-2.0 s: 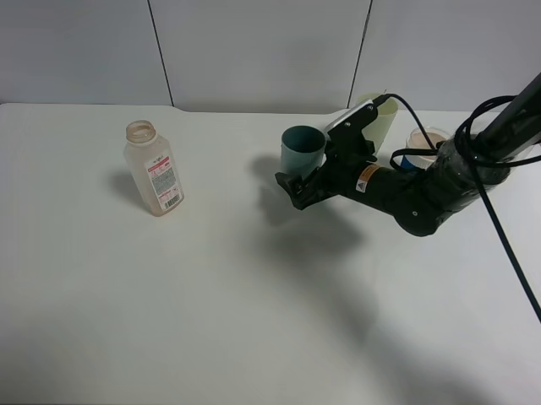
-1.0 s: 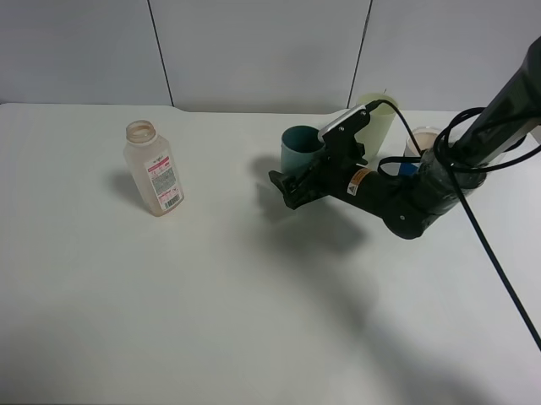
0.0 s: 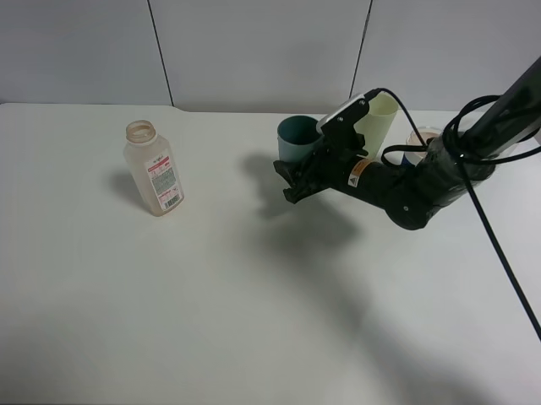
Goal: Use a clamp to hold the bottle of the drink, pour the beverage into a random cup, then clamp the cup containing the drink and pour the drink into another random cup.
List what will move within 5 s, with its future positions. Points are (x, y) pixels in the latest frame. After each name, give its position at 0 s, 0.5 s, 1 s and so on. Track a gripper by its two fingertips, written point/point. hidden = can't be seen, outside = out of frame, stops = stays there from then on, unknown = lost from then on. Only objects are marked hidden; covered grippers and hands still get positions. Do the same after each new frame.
teal cup: (298, 149) (317, 88) (358, 46) (435, 40) (468, 43) (501, 46) (518, 48) hidden (537, 99) (514, 122) (502, 119)
black robot gripper: (274, 164)/(315, 149) (286, 107)/(334, 92) (321, 68)/(373, 53) (397, 46)/(447, 37) (427, 52)/(479, 42) (458, 58)/(511, 48) (473, 61)/(527, 51) outside (499, 102)/(539, 98) (472, 129)/(527, 121) (461, 129)/(517, 116)

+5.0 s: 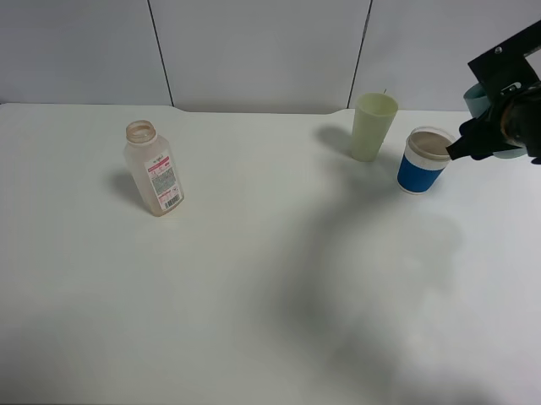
teal cup: (501, 119) (496, 120) (497, 118) (500, 115) (503, 113) (504, 112) (505, 111) (505, 111) (506, 111) (507, 107) (507, 94)
black robot gripper: (461, 129)/(516, 116) (457, 136)/(509, 113) (462, 139)/(508, 108) (468, 142)/(508, 102) (473, 143)/(510, 98) (475, 144)/(510, 97) (477, 145)/(510, 95) (479, 147)/(509, 93) (481, 149)/(509, 93) (483, 146)/(509, 88) (484, 133)/(509, 75)

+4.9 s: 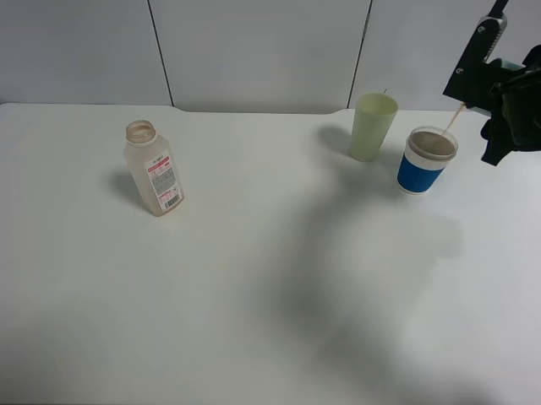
teal cup: (507, 93) (507, 96) (506, 99) (505, 102) (504, 103) (486, 107) (469, 52) (402, 44) (311, 74) (254, 114) (249, 157)
black robot gripper: (483, 132)/(510, 75) (488, 135)/(508, 77) (493, 138)/(506, 78) (501, 141)/(504, 78) (507, 144)/(500, 78) (459, 125)/(497, 97) (428, 58)/(483, 48) (363, 54)/(416, 43) (278, 94)/(328, 78) (227, 137)/(273, 119) (224, 173)/(269, 158)

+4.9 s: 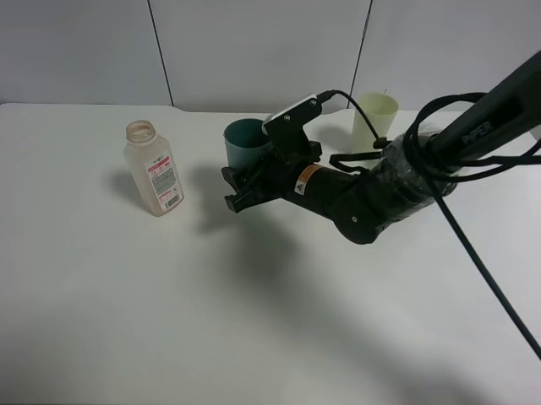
teal cup: (248, 154) (255, 172) (266, 182) (275, 188) (277, 191) stops
black robot gripper: (222, 170)/(268, 155) (230, 188)/(275, 172) (242, 195)/(287, 180) (250, 201)/(295, 186) (244, 208)/(301, 184) (245, 186)/(307, 156) (272, 121)/(343, 89) outside outside outside outside

